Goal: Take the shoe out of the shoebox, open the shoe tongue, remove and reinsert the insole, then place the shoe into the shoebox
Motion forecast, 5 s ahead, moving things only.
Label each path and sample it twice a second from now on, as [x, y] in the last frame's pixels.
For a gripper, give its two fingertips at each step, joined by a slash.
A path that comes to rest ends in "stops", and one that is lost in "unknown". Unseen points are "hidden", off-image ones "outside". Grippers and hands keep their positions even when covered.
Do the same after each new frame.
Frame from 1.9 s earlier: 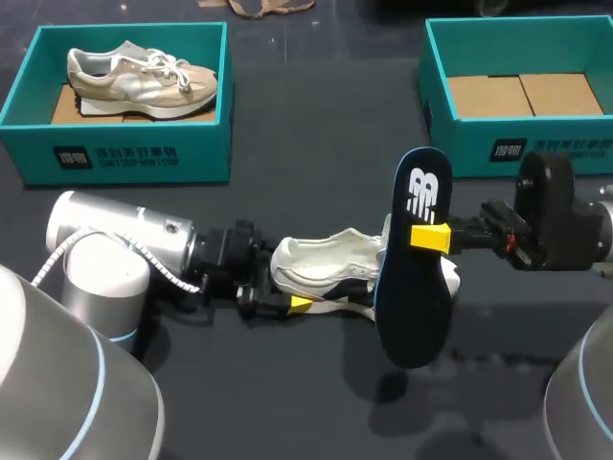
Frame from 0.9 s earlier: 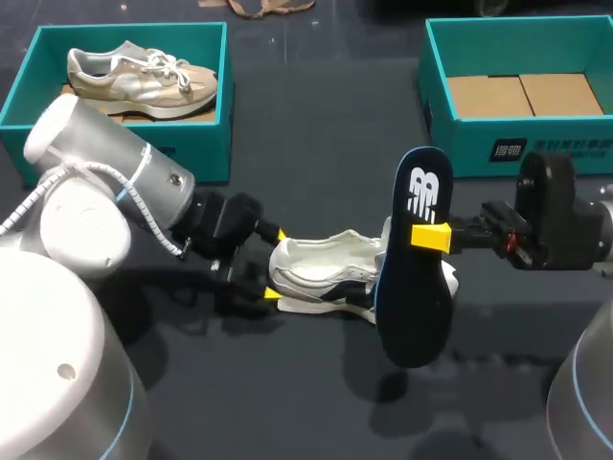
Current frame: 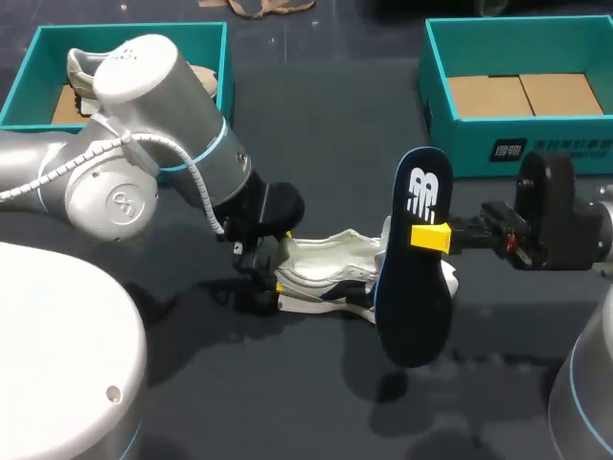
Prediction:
white sneaker: [363, 275] [363, 275] [363, 275] [363, 275] [363, 274] [360, 270] [337, 258] [324, 264] [332, 278] [342, 286] [342, 288]
robot's left gripper: [285, 247]/[279, 291] [293, 233]/[284, 276] [322, 199]/[313, 243] [347, 221]/[341, 261] [348, 252]/[346, 266] [350, 255]/[350, 256] [341, 231]/[339, 232] [334, 239]/[332, 239] [341, 260]/[339, 260] [357, 271]/[355, 271] [396, 246]/[360, 246]

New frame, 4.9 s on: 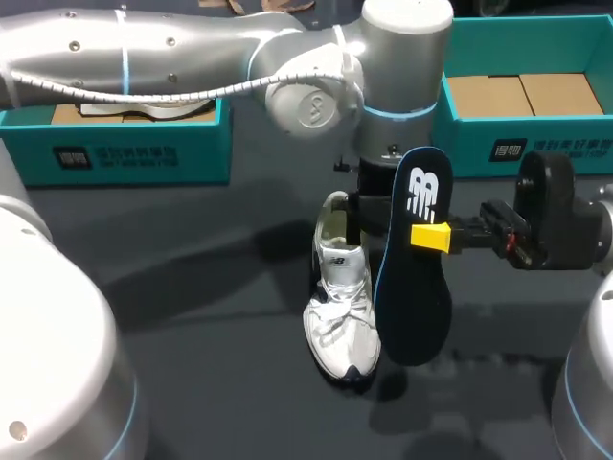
black and blue insole: [416, 261] [416, 261] [416, 261] [417, 256] [425, 230] [434, 202] [443, 180] [454, 169] [460, 163] [457, 154] [443, 144]
robot's left gripper: [386, 260]/[359, 259] [405, 200]/[349, 209] [411, 162]/[361, 187] [402, 150]/[361, 182] [397, 122]/[374, 161] [379, 110]/[374, 150] [379, 114]/[370, 157] [376, 107]/[366, 150] [375, 107]/[366, 151] [371, 103]/[361, 146] [371, 108]/[358, 151]
robot's right gripper: [410, 236]/[409, 234] [410, 236]/[409, 234] [410, 236]/[409, 234] [410, 236]/[409, 234] [421, 193]/[420, 192] [420, 171]/[419, 170] [434, 143]/[434, 143] [443, 130]/[442, 131] [453, 123]/[452, 124] [453, 112]/[452, 114] [437, 107]/[437, 109]

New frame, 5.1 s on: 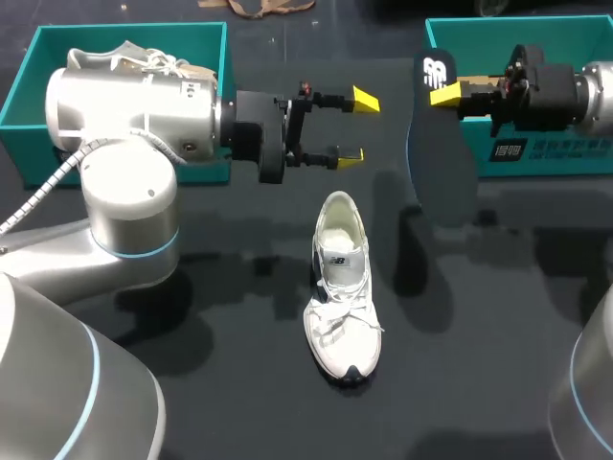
black and blue insole: [441, 142] [428, 135] [420, 134] [411, 132] [404, 130] [374, 132] [349, 141] [337, 123] [326, 107] [331, 90] [330, 99]
robot's left gripper: [376, 111]/[362, 154] [387, 111]/[373, 154] [399, 112]/[386, 150] [400, 124]/[395, 138] [399, 130]/[398, 133] [368, 131]/[367, 134] [339, 143]/[339, 146] [331, 134]/[331, 137] [316, 115]/[315, 118] [327, 91]/[326, 93] [330, 93]/[329, 93]
robot's right gripper: [430, 102]/[429, 104] [413, 97]/[412, 99] [394, 96]/[394, 99] [387, 95]/[387, 98] [387, 93]/[387, 98] [413, 84]/[407, 121] [426, 89]/[419, 132] stops

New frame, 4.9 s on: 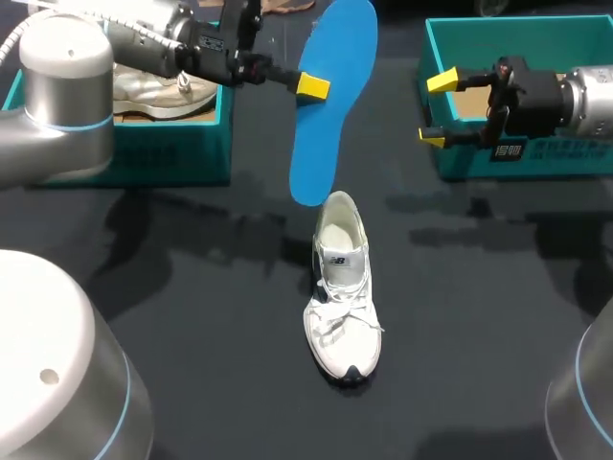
black and blue insole: [331, 95] [324, 115] [327, 134] [338, 151] [344, 155] stops
robot's left gripper: [328, 90]/[327, 90] [321, 102]/[321, 100] [324, 117]/[323, 114] [331, 137]/[330, 134] stops
robot's right gripper: [426, 89]/[419, 132] [426, 89]/[419, 132] [426, 89]/[419, 132] [426, 90]/[419, 132] [424, 96]/[427, 136] [416, 94]/[434, 132] [389, 92]/[425, 125] [350, 90]/[400, 112] [325, 83]/[384, 96] [311, 96]/[374, 94] [309, 65]/[373, 67]

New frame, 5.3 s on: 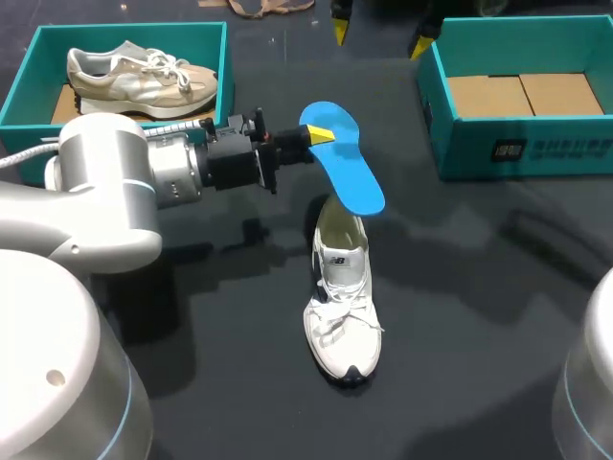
black and blue insole: [342, 157] [342, 157] [342, 157] [342, 157] [339, 149] [330, 134] [324, 106] [321, 94] [314, 89] [316, 99] [320, 110]
robot's left gripper: [333, 140]/[333, 137] [333, 140]/[333, 137] [333, 140]/[333, 137] [333, 140]/[333, 137] [335, 136]/[334, 133] [326, 120]/[326, 118] [325, 111]/[325, 111] [321, 101]/[321, 102] [321, 97]/[321, 100] [310, 101]/[310, 105] [315, 111]/[315, 115]
robot's right gripper: [338, 47]/[401, 59] [377, 41]/[431, 69] [416, 53]/[454, 91] [434, 68]/[448, 115] [436, 82]/[434, 132] [435, 88]/[432, 138] stops

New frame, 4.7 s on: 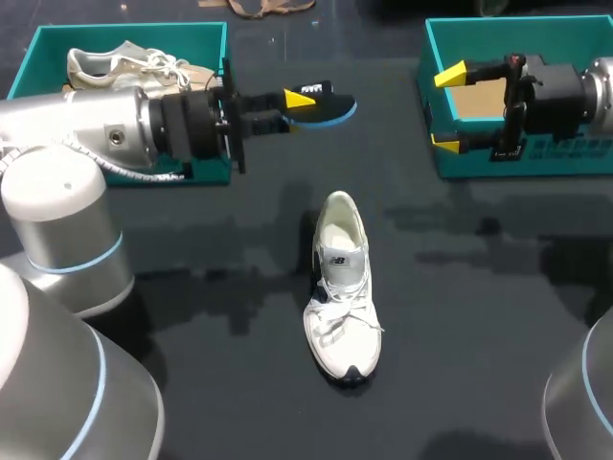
black and blue insole: [319, 105] [320, 113] [328, 115] [335, 116] [343, 117] [350, 118] [355, 119] [355, 120] [358, 119] stops
robot's left gripper: [314, 107]/[314, 111] [316, 112]/[316, 116] [326, 110]/[326, 112] [331, 116]/[331, 118] [342, 119]/[342, 122] [350, 117]/[350, 119] [352, 120]/[351, 122] [352, 123]/[351, 126] [325, 113]/[314, 145] [321, 104]/[306, 150] [299, 109]/[279, 163]
robot's right gripper: [434, 86]/[431, 137] [434, 85]/[431, 136] [417, 97]/[416, 141] [399, 103]/[400, 144] [360, 112]/[368, 148] [348, 127]/[352, 151] [353, 132]/[356, 148] [351, 138]/[352, 140] [358, 140]/[358, 142] stops

